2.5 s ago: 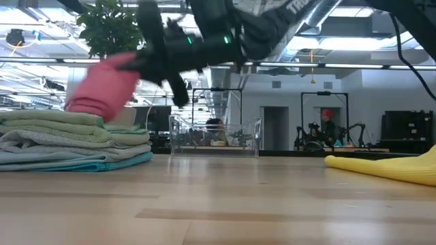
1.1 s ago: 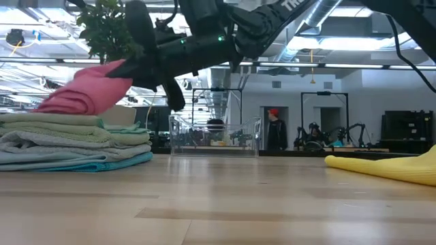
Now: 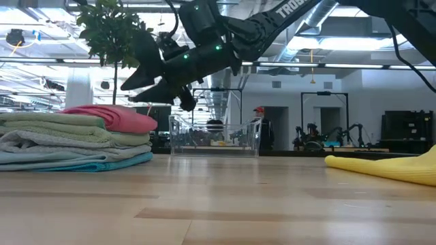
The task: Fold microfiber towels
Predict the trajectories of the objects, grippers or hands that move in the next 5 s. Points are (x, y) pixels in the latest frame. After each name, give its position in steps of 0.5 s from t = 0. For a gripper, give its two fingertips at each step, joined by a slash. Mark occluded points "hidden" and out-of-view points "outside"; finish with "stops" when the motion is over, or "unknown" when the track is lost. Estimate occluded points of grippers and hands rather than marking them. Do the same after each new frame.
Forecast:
pink towel: (110, 118) (108, 120) (98, 125) (105, 119) (105, 119) (105, 119) (105, 119) (123, 123) (132, 126) stops
stack of green, grey and blue towels: (72, 142) (71, 142) (64, 142) (65, 142) (65, 142) (65, 142) (65, 142) (84, 140) (93, 140) stops
robot's left gripper: (87, 4)/outside (90, 2)/outside (94, 1)/outside outside (109, 38)/(113, 19) (71, 121)/(68, 120) outside (62, 140)/(62, 140) (65, 145)/(65, 145) (139, 52)/(141, 36) (186, 47)/(191, 28)
robot's right gripper: (121, 88)/(133, 99) (93, 62)/(107, 77) (54, 113)/(64, 121) (100, 17)/(107, 26) (267, 13)/(269, 18) (328, 33)/(329, 38) (328, 36)/(330, 41) (364, 111)/(370, 113) (401, 123)/(411, 118) (412, 142)/(422, 130) (408, 170)/(418, 166)

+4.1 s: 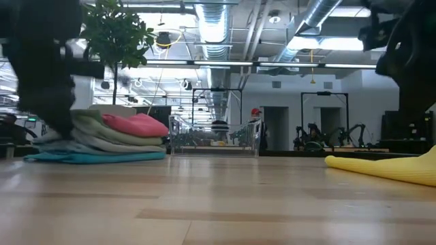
yellow towel: (394, 168) (393, 167) (391, 166) (389, 144) (397, 118) (396, 156) (391, 160) (373, 146) (330, 116) (290, 90) (259, 79)
robot's left gripper: (70, 136)/(70, 137) (157, 34)/(158, 12) (189, 56)/(195, 40) (226, 53)/(231, 35) (236, 57)/(238, 41) (316, 103)/(313, 106) (348, 133)/(325, 160) (343, 151)/(332, 166) (318, 123)/(318, 123) (196, 24)/(195, 24) (183, 14)/(183, 14)
robot's right gripper: (406, 125)/(417, 116) (416, 150)/(427, 141) (407, 165)/(412, 164) (348, 82)/(348, 82) outside outside outside outside outside outside outside

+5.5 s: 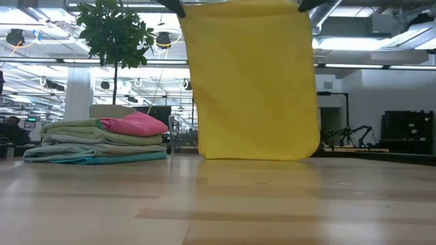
yellow towel: (253, 82) (253, 85) (276, 119) (292, 123) (283, 134) (280, 140) (274, 153) (250, 155) stops
robot's left gripper: (183, 16)/(183, 16) (146, 27)/(146, 27) (148, 67)/(148, 67) (185, 88)/(185, 88) (189, 100)/(189, 100) (194, 104)/(194, 104) (188, 135)/(188, 135) (177, 129)/(177, 129) (193, 129)/(192, 133) (184, 122)/(181, 132) (188, 89)/(185, 86)
robot's right gripper: (300, 10)/(300, 10) (344, 24)/(344, 24) (392, 57)/(392, 58) (387, 80)/(388, 80) (356, 100)/(356, 100) (358, 112)/(358, 112) (347, 138)/(350, 137) (341, 141)/(348, 136) (324, 127)/(334, 123) (303, 134)/(313, 125) (281, 141)/(280, 138)

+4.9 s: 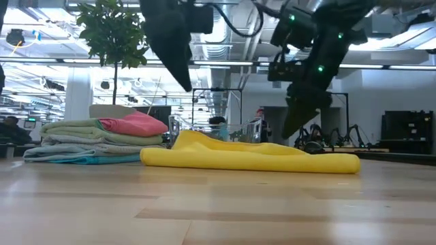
yellow towel: (248, 156) (247, 154) (263, 156) (278, 157) (287, 156) (290, 155) (286, 159) (286, 159) (293, 160) (300, 161) (293, 102)
robot's left gripper: (188, 92)/(186, 89) (190, 84)/(186, 80) (190, 84)/(188, 81) (185, 110)/(183, 112) (192, 107)/(192, 109) (203, 107)/(203, 111) (174, 144)/(166, 152) (182, 142)/(176, 149) (196, 154)/(186, 165) (193, 150)/(189, 155) (197, 53)/(197, 53)
robot's right gripper: (282, 138)/(283, 134) (285, 165)/(284, 161) (300, 132)/(300, 132) (328, 152)/(327, 152) (351, 137)/(351, 137) (335, 122)/(336, 121) (348, 91)/(342, 96) (365, 178)/(353, 169) (378, 177)/(373, 174) (384, 172)/(382, 172) (370, 44)/(370, 44)

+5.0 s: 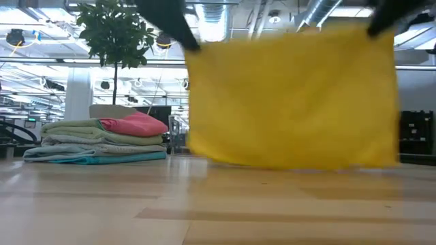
pink towel: (133, 125) (133, 125) (133, 125) (133, 125) (133, 125) (133, 125) (133, 125) (133, 125) (132, 122) (129, 116) (129, 120)
yellow towel: (293, 102) (272, 78) (280, 83) (283, 81) (259, 118) (243, 139) (240, 146) (238, 157) (247, 161) (273, 166) (293, 169)
stack of green, grey and blue towels: (95, 143) (95, 143) (95, 143) (95, 143) (95, 143) (95, 143) (95, 143) (95, 143) (94, 143) (90, 144) (87, 144)
robot's left gripper: (197, 53)/(197, 53) (195, 27)/(195, 27) (174, 27)/(174, 27) outside (164, 101)/(164, 101) (178, 110)/(178, 110) (183, 110)/(185, 111) (196, 118)/(201, 114) (164, 152)/(167, 151) (153, 153)/(154, 150) (204, 59)/(203, 44)
robot's right gripper: (370, 44)/(370, 44) (334, 24)/(334, 24) outside outside (333, 84)/(333, 84) (315, 115)/(315, 115) (311, 129)/(314, 125) (291, 110)/(295, 109) (294, 161)/(296, 160) (360, 182)/(358, 183) (403, 121)/(387, 127)

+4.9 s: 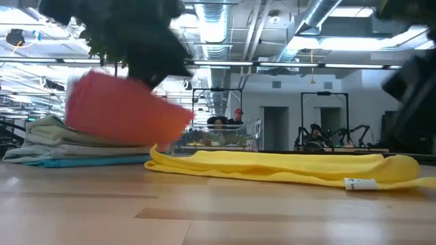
pink towel: (126, 110) (140, 159) (140, 159) (140, 159) (148, 159) (161, 137) (163, 67) (146, 90) (141, 98) (137, 100) (147, 96)
robot's left gripper: (192, 78)/(191, 64) (191, 87)/(191, 80) (118, 95)/(113, 83) (53, 80)/(39, 61) (9, 74)/outside outside outside outside outside outside outside
robot's right gripper: (407, 140)/(393, 145) (421, 110)/(404, 109) (250, 31)/(245, 49) (125, 128)/(136, 118) (139, 201)/(152, 187) (151, 169)/(152, 168) (161, 17)/(162, 17) (133, 64)/(134, 64) (101, 89)/(102, 89) (134, 75)/(135, 74) (150, 71)/(151, 70)

